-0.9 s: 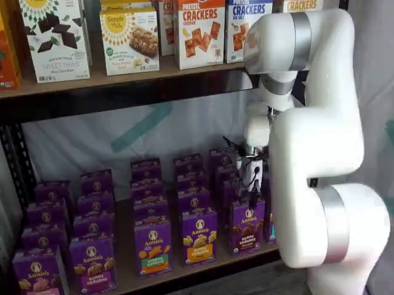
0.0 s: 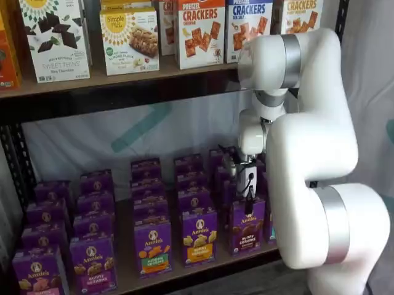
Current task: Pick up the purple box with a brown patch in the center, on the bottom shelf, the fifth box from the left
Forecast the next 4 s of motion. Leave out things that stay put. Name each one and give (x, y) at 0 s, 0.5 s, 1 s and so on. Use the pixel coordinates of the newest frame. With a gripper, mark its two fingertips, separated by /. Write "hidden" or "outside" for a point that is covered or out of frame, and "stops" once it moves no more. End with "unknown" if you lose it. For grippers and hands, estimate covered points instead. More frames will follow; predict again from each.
robot gripper: (248, 214)/(244, 203) (247, 217)/(243, 206) (247, 220)/(243, 209) (246, 223)/(243, 213) (245, 223)/(243, 215) (245, 222)/(243, 216) (246, 222)/(244, 216) (246, 223)/(244, 216) (249, 227)/(247, 219)

